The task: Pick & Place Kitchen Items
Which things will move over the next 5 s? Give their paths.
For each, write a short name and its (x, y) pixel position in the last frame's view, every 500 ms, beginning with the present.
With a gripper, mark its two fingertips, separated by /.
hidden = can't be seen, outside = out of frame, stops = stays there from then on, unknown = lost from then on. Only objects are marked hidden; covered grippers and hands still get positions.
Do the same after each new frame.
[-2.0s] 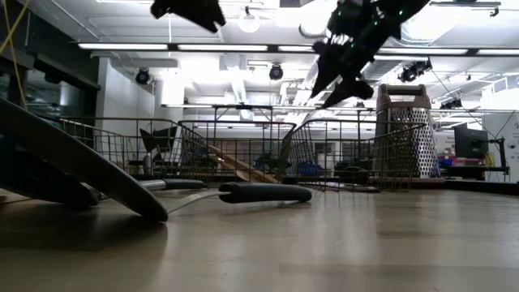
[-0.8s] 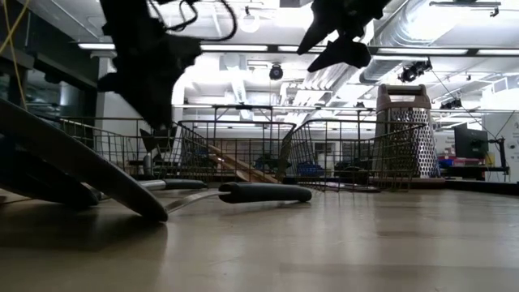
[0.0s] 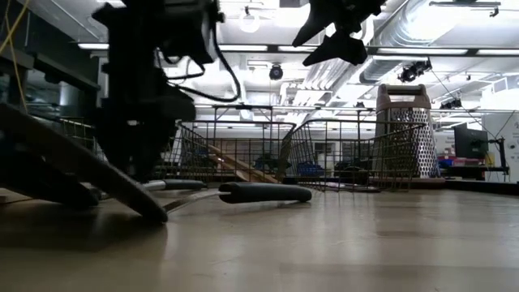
black slotted spatula: (85, 182) (86, 183) (86, 183) (89, 182) (97, 173) (101, 143) (98, 61) (129, 41) (155, 55) (161, 63) (179, 63)
robot's left gripper: (126, 175)/(145, 179) (123, 195)/(137, 199) (122, 197)/(129, 199) (124, 191)/(129, 192) (125, 179)/(130, 179) (139, 145)/(143, 143) (158, 80)/(163, 74) (191, 40)/(195, 35) (181, 25)/(186, 22) (173, 37)/(178, 36) (190, 42)/(194, 40)
robot's right gripper: (295, 47)/(304, 63) (295, 47)/(304, 63) (295, 47)/(304, 63) (301, 48)/(309, 64) (313, 24)/(315, 40) (320, 33)/(322, 51) (338, 44)/(340, 61) stops

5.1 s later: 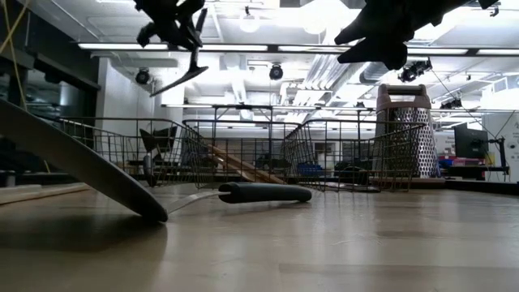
black slotted spatula: (186, 62) (174, 75) (162, 90) (149, 113) (136, 136) (126, 155) (126, 157) stops
wire basket: (131, 152) (131, 152) (130, 152) (125, 152) (119, 151) (114, 151) (112, 151) stops
robot's left gripper: (194, 45)/(198, 42) (188, 55)/(192, 51) (164, 74)/(167, 70) (147, 101)/(151, 98) (136, 113)/(141, 111) (135, 133)/(141, 132) (132, 145)/(140, 143) (139, 139)/(149, 136) (153, 113)/(169, 106) (159, 83)/(172, 73) (164, 69)/(176, 57)
robot's right gripper: (336, 43)/(338, 59) (336, 43)/(338, 59) (335, 45)/(338, 60) (335, 45)/(338, 60) (334, 45)/(338, 61) (334, 46)/(338, 61) (334, 46)/(338, 61) (334, 46)/(338, 61) (334, 46)/(338, 61) (340, 34)/(337, 51) (303, 33)/(296, 49)

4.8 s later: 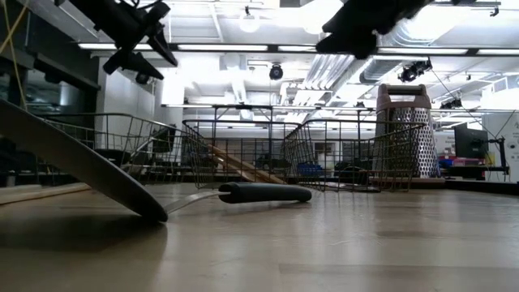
grey spatula with black handle: (142, 178) (142, 178) (142, 178) (142, 178) (142, 178) (143, 179) (159, 181) (182, 160) (221, 59) hidden hidden
robot's left gripper: (162, 74)/(175, 62) (165, 63)/(176, 48) (162, 49)/(171, 31) (158, 37)/(165, 17) (158, 36)/(165, 16) (158, 36)/(165, 16) (158, 36)/(165, 16) (158, 36)/(165, 15) (161, 28)/(166, 6) outside outside
robot's right gripper: (322, 31)/(317, 48) (279, 33)/(272, 49) (237, 63)/(233, 75) (251, 109)/(242, 115) (277, 158)/(258, 157) (286, 194)/(265, 190) (298, 208)/(287, 207) (298, 182)/(293, 183) (274, 69)/(275, 75) (282, 7)/(285, 15) outside

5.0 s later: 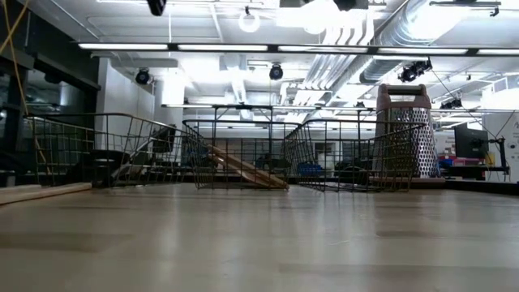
grey spatula with black handle: hidden hidden hidden hidden hidden hidden (250, 1) (233, 10) (204, 32) (170, 61) (145, 82)
robot's left gripper: outside outside outside outside outside outside outside outside (208, 32)/(212, 26) (167, 75)/(174, 72) (137, 93)/(146, 92)
robot's right gripper: outside outside outside outside outside outside outside outside/(257, 5) (285, 22)/(294, 40) (291, 27)/(300, 44) (291, 27)/(300, 44)

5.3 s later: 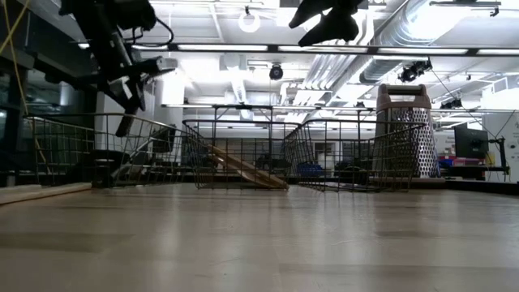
grey spatula with black handle: (139, 94) (137, 114) (136, 129) (136, 142) (136, 146) (136, 148) stops
robot's left gripper: (133, 106)/(142, 104) (132, 121)/(141, 120) (135, 134)/(144, 132) (132, 147)/(141, 147) (131, 150)/(141, 150) (128, 152)/(142, 152) (138, 131)/(158, 129) (123, 106)/(144, 101) (116, 95)/(135, 87) (112, 90)/(130, 83) (109, 85)/(126, 75)
robot's right gripper: (291, 27)/(300, 44) (291, 27)/(300, 44) (291, 27)/(300, 44) (291, 27)/(300, 44) (291, 27)/(300, 44) (291, 27)/(300, 44) (291, 27)/(300, 45) (291, 26)/(300, 45) (291, 26)/(300, 45) (303, 20)/(308, 44) outside/(300, 32)

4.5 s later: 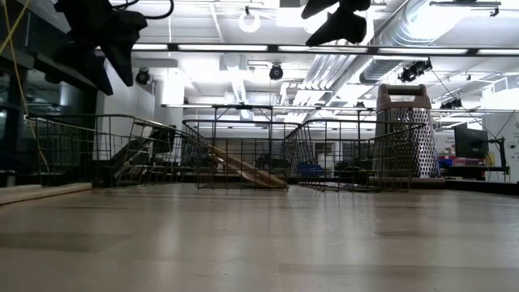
wooden utensil: (12, 192) (12, 192) (12, 192) (12, 192) (12, 192) (12, 192) (12, 192) (12, 192) (17, 192) (25, 185) (44, 139)
robot's left gripper: (112, 90)/(130, 83) (109, 85)/(126, 75) (111, 102)/(127, 88) (43, 131)/(74, 121) outside outside outside outside outside outside outside
robot's right gripper: (303, 20)/(308, 44) outside/(300, 32) outside/(321, 22) outside/(361, 12) outside/(372, 1) outside/(379, 0) stops

